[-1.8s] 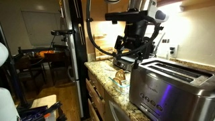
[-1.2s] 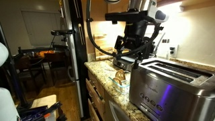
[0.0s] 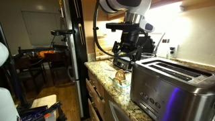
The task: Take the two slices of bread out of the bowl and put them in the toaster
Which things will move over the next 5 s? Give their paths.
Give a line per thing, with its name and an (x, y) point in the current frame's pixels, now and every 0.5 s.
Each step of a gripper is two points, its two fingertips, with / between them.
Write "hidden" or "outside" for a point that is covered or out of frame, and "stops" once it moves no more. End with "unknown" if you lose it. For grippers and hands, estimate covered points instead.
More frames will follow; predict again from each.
gripper: (129, 69)/(116, 63) (125, 66)/(114, 61) (124, 67)/(114, 62) (124, 69)/(115, 64) (123, 70)/(115, 65) (123, 71)/(115, 66) (123, 73)/(116, 68) (123, 75)/(116, 69) (123, 75)/(116, 69) (123, 74)/(117, 70) (121, 74)/(118, 72)

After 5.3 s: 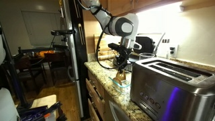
large bread slice: (121, 77) (124, 75) (127, 71) (129, 64) (134, 57) (141, 54) (148, 47) (155, 46) (163, 50) (172, 55) (172, 56)
gripper: (121, 73)/(119, 72) (123, 72)/(122, 71) (127, 67)/(126, 66) (128, 61)/(128, 60) (131, 52)/(130, 52) (137, 50)/(137, 50) (145, 43)/(144, 42) (151, 39)/(151, 38) (160, 48)/(160, 47) (168, 50)/(169, 49) (168, 50)/(169, 48)

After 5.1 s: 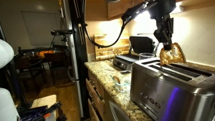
large bread slice: (172, 56) (173, 63) (174, 69) (175, 72) stops
gripper: (168, 50)/(169, 48) (168, 53)/(169, 51) (168, 57)/(169, 56) (166, 60)/(170, 53) (159, 61)/(163, 50) (147, 57)/(149, 50) (137, 56)/(140, 51) (129, 58)/(134, 53) (117, 60)/(124, 56) (113, 63)/(122, 59) (110, 70)/(121, 67)

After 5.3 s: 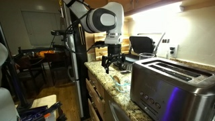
small bread slice: (117, 81) (117, 81) (117, 81) (118, 80) (120, 80) (121, 80) (122, 78) (123, 74) (123, 67) (124, 59) (126, 48)
gripper: (108, 73)/(120, 70) (106, 77)/(118, 74) (109, 78)/(118, 76) (113, 78)/(116, 76) (117, 75)/(119, 74) (120, 74)/(121, 74) (120, 73)/(122, 73) (121, 69)/(122, 68) (121, 62)/(122, 61) (121, 54)/(122, 53) (122, 42)/(123, 42)

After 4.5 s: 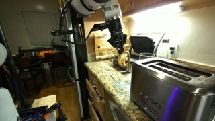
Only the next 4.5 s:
small bread slice: (124, 60) (126, 48) (131, 46) (137, 46) (145, 48) (150, 50) hidden hidden hidden hidden
gripper: (121, 54)/(122, 54) (122, 43)/(123, 42) (125, 38)/(127, 38) (131, 39)/(133, 39) (138, 41)/(140, 40) (145, 47)/(147, 46) (150, 49)/(152, 48) (149, 52)/(153, 51) (141, 52)/(149, 48) (131, 52)/(139, 47)

